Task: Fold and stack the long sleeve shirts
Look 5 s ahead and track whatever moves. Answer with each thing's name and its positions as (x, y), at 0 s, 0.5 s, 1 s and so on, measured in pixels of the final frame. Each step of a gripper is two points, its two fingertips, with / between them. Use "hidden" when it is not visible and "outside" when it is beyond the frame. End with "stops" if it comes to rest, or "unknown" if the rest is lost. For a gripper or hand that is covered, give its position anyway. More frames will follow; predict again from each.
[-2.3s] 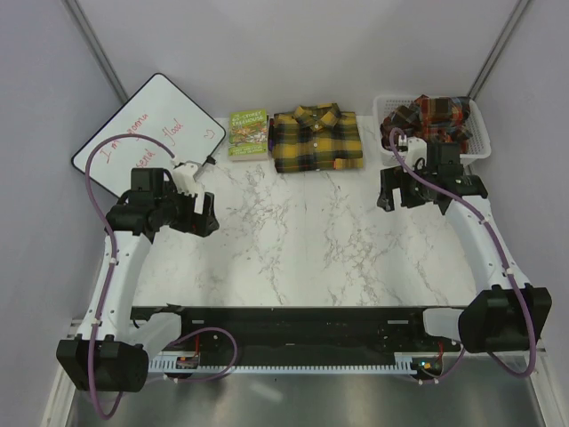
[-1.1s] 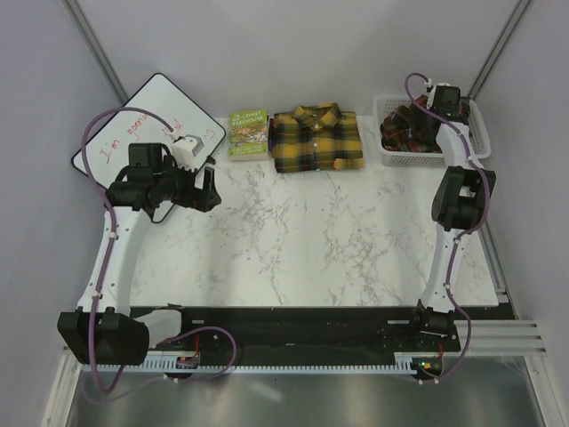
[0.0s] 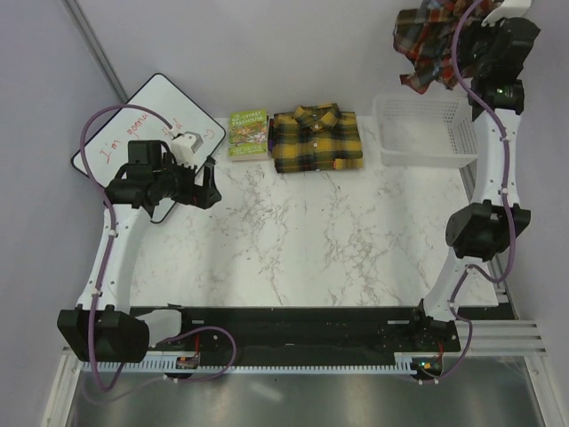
red plaid shirt: (438, 41) (375, 126) (314, 222) (313, 230) (311, 231) (304, 234) (297, 237) (283, 235) (270, 233) (267, 232) (263, 236)
robot's left gripper: (193, 187)/(220, 196) (191, 181)/(219, 190) (210, 205)/(231, 218) (242, 226)/(253, 236) (246, 218)/(246, 218) (287, 186)/(287, 186) (246, 252)/(246, 252) (202, 239)/(202, 239) (193, 214)/(193, 214) (202, 174)/(202, 174) (199, 179)/(199, 179)
robot's right gripper: (466, 28)/(467, 28) (404, 62)/(421, 56) (348, 204)/(368, 196) (341, 221)/(357, 215) (339, 212)/(356, 205) (378, 163)/(396, 161) (346, 184)/(362, 176) (317, 194)/(331, 183) (344, 230)/(344, 230) (325, 233)/(337, 209) (313, 203)/(331, 187)

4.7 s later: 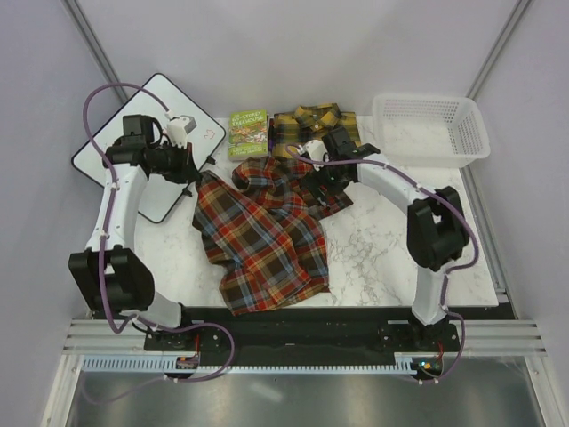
red plaid shirt: (267, 231) (260, 239) (252, 251) (252, 251) (252, 251) (253, 251) (272, 243) (280, 248) (284, 258) stops
robot's left gripper: (200, 177)/(200, 177) (199, 179)/(199, 179) (208, 163)/(209, 163) (211, 202)/(224, 209) (241, 249)/(253, 265) (243, 259)/(243, 260) (210, 215)/(210, 215) (184, 201)/(184, 201) (183, 220)/(183, 220) stops
robot's right gripper: (318, 205)/(336, 186) (320, 204)/(326, 199) (312, 317)/(308, 306) (307, 246)/(315, 228) (315, 226)/(328, 216) (299, 219)/(311, 214) (333, 201)/(333, 201) (323, 263)/(323, 262) (310, 225)/(319, 208) (312, 228)/(322, 218) (328, 225)/(333, 224)

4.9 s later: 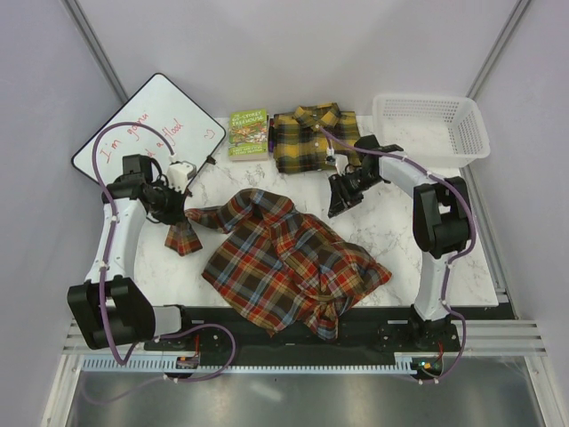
red plaid shirt: (284, 260) (284, 260) (284, 260) (300, 243) (310, 255) (312, 260) (309, 256) (307, 251) (308, 250) (308, 241) (312, 228)
robot's left gripper: (183, 219)/(183, 219) (185, 219)/(185, 219) (185, 219)/(185, 219) (220, 175)/(220, 175) (303, 271)/(297, 288) (220, 252)/(231, 264) (218, 226)/(218, 226) (248, 207)/(256, 228) (286, 296)/(274, 328) (277, 241)/(277, 241) (263, 104)/(285, 123)
robot's right gripper: (328, 216)/(333, 215) (325, 233)/(332, 232) (321, 234)/(321, 234) (352, 178)/(352, 178) (384, 179)/(384, 179) (389, 204)/(389, 204) (393, 217)/(393, 217) (391, 204)/(391, 204) (389, 200)/(389, 200) (391, 205)/(391, 205) (394, 180)/(394, 180)

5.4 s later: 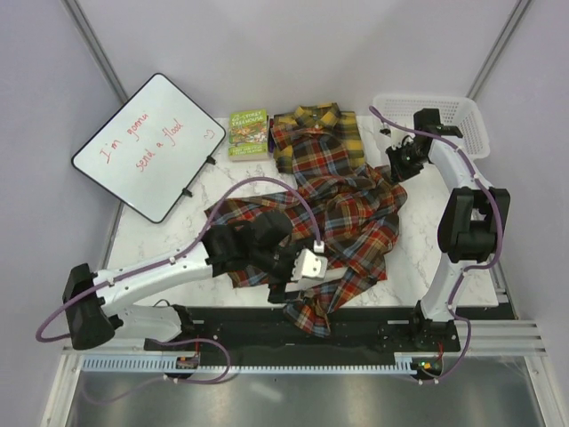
red plaid shirt: (316, 222) (316, 222) (316, 222) (315, 226) (316, 233) (319, 239) (322, 237) (320, 235) (319, 235) (322, 234) (328, 233)
robot's left gripper: (308, 265)/(301, 299) (348, 277)/(346, 306) (335, 300)/(334, 301) (318, 331)/(317, 332) (286, 277)/(280, 297) (234, 260)/(238, 276) (231, 242)/(231, 243) (210, 216)/(219, 225) (176, 218)/(189, 222) (175, 222)/(188, 226) (203, 226)/(213, 237)
robot's right gripper: (392, 182)/(392, 182) (391, 182)/(391, 182) (391, 186)/(391, 186) (391, 189)/(391, 189) (392, 197)/(395, 196) (400, 204)/(412, 197) (378, 228)/(384, 224) (342, 212)/(349, 202) (255, 267)/(257, 255) (250, 242)/(250, 242) (287, 209)/(287, 209)

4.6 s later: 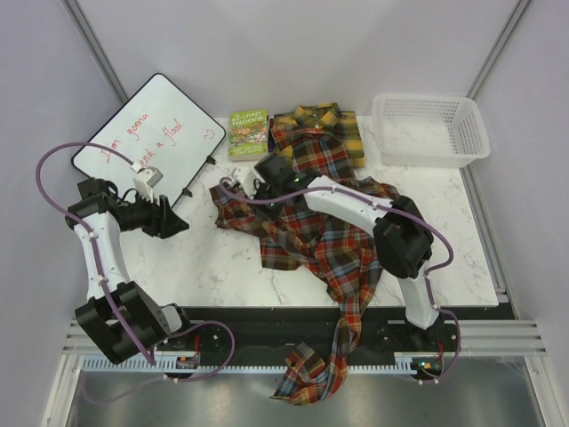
red plaid shirt: (325, 233) (329, 233) (330, 231) (321, 236) (311, 242) (305, 244) stops
robot's left gripper: (177, 220)/(189, 226) (214, 226)/(223, 238) (254, 228)/(261, 237) (265, 239)/(266, 242) (217, 282)/(217, 282) (215, 240)/(220, 259) (233, 219)/(243, 229) (217, 246)/(225, 257) (213, 222)/(228, 242) (207, 201)/(226, 218) (213, 177)/(229, 191)
robot's right gripper: (258, 221)/(258, 221) (292, 202)/(292, 202) (292, 197)/(294, 195) (310, 175)/(323, 167) (364, 221)/(375, 214) (381, 256)/(389, 248) (368, 225)/(374, 217) (382, 252)/(387, 245) (348, 184)/(358, 170) (326, 153)/(342, 140) (332, 153)/(338, 149)

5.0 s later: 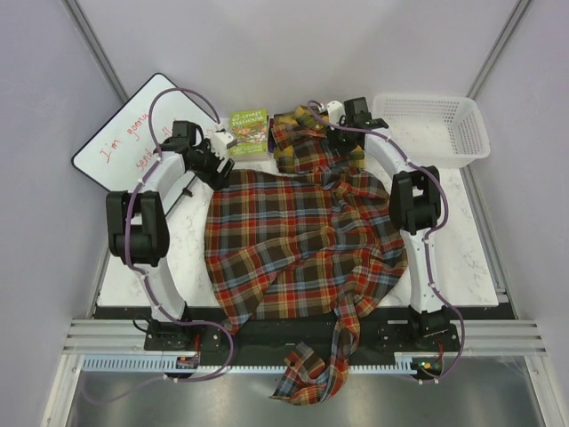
red plaid shirt: (302, 244) (303, 244) (303, 244) (303, 241) (303, 229) (302, 234) (303, 240) stops
robot's left gripper: (214, 171)/(229, 185) (218, 159)/(231, 174) (221, 164)/(229, 175) (226, 173)/(227, 174) (219, 147)/(219, 147) (219, 155)/(219, 155) (216, 160)/(216, 160) (218, 161)/(218, 161) (218, 162)/(218, 162) (218, 162)/(218, 162) (213, 162)/(213, 162)
robot's right gripper: (333, 152)/(338, 148) (334, 147)/(334, 147) (334, 135)/(334, 135) (334, 134)/(334, 134) (346, 97)/(346, 97) (341, 95)/(341, 95) (331, 123)/(331, 123) (352, 190)/(360, 174) (361, 188)/(370, 179) (364, 197)/(379, 199) (360, 188)/(373, 195)

